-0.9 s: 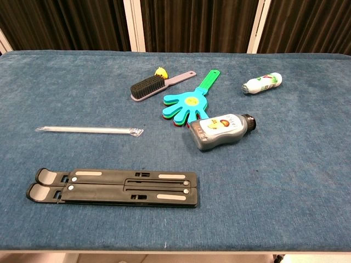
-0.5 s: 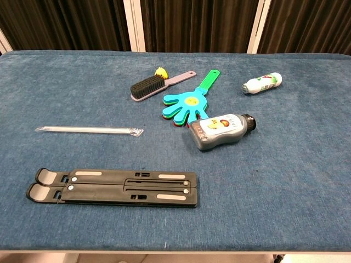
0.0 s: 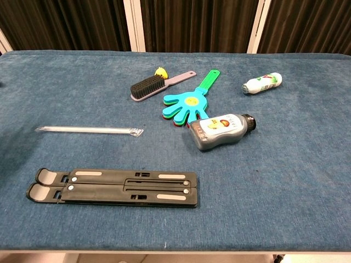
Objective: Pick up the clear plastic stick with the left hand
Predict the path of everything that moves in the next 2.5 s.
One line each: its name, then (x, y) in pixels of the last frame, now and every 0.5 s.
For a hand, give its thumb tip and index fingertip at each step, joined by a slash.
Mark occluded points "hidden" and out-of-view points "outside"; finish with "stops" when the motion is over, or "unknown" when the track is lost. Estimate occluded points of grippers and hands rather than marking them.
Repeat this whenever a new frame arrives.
clear plastic stick: (90, 130) (90, 130) (90, 130) (89, 127) (77, 95) (58, 48)
left robot hand: outside (56, 136)/(77, 106) (75, 135)/(84, 122) (78, 131)/(83, 121) (64, 98)/(67, 88) (42, 51)/(44, 39)

